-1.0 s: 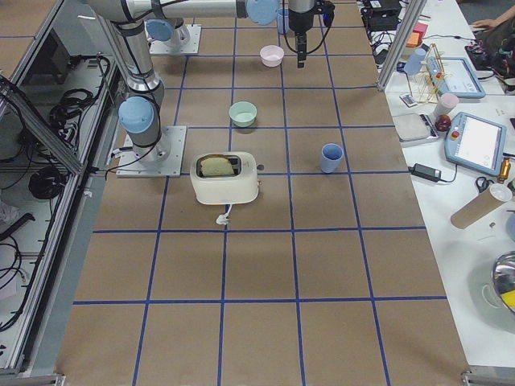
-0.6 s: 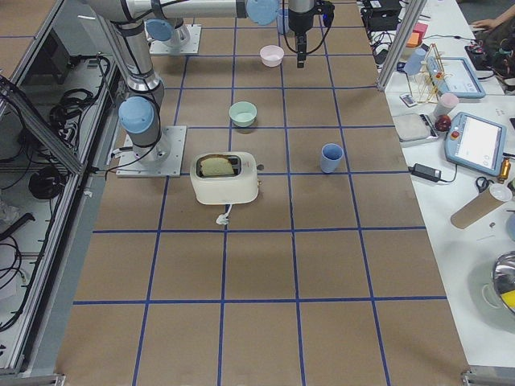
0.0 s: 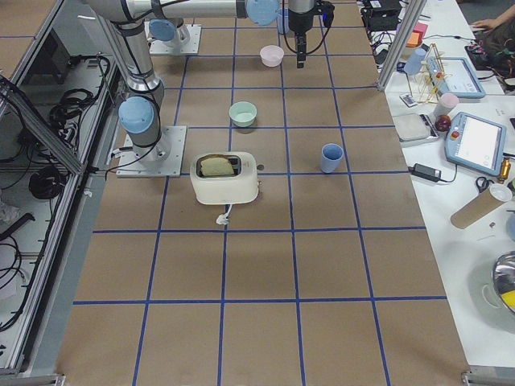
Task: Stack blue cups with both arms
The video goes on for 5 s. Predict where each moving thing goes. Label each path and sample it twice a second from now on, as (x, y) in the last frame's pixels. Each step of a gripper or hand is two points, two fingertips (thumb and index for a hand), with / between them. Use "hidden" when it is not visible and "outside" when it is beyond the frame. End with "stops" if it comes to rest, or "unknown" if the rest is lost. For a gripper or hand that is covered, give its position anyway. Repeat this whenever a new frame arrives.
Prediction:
blue cup: (285, 22) (285, 22) (285, 22) (285, 22) (285, 22) (282, 33) (279, 45) (275, 57) (266, 73) (265, 77) (265, 77)
left gripper: outside outside outside (283, 19)/(287, 19) (282, 21)/(286, 21) (279, 32)/(282, 31) (275, 44)/(278, 43) (271, 56)/(274, 54) (260, 71)/(263, 70) (260, 76)/(263, 73) (278, 51)/(280, 48)
right gripper: (300, 68)/(301, 63) (300, 68)/(300, 63) (299, 68)/(300, 64) (300, 68)/(300, 64) (300, 68)/(300, 64) (313, 96)/(313, 91) (327, 125)/(326, 119) (340, 153)/(339, 147) (342, 162)/(340, 154) (341, 166)/(339, 158) (335, 166)/(334, 161)

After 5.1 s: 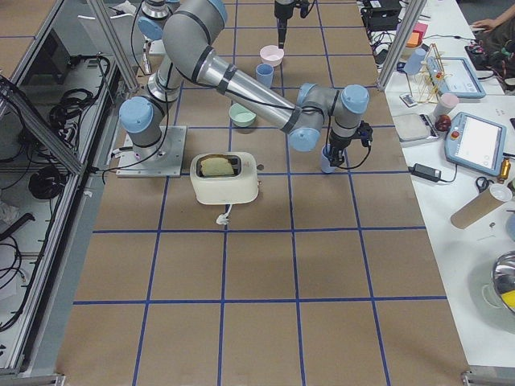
blue cup: (331, 158) (330, 153) (323, 127) (298, 85) (283, 64) (277, 61) (272, 58) (268, 60) (264, 65) stops
left gripper: (281, 48)/(282, 45) (286, 22)/(287, 19) outside outside outside outside outside outside outside outside outside
right gripper: (335, 166)/(334, 161) (334, 160)/(333, 156) (327, 133)/(326, 129) (299, 90)/(299, 86) (283, 67)/(283, 63) (278, 64)/(278, 60) (272, 61)/(272, 57) (268, 62)/(268, 58) (264, 67)/(264, 63) (268, 69)/(268, 64) (293, 70)/(293, 65)
human hand: (475, 29)/(469, 25) (475, 29)/(469, 25) (475, 29)/(469, 25) (475, 29)/(469, 25) (475, 29)/(469, 25) (475, 29)/(469, 25) (475, 29)/(469, 25) (475, 29)/(469, 25) (475, 29)/(469, 25) (475, 29)/(469, 25) (475, 16)/(470, 14)

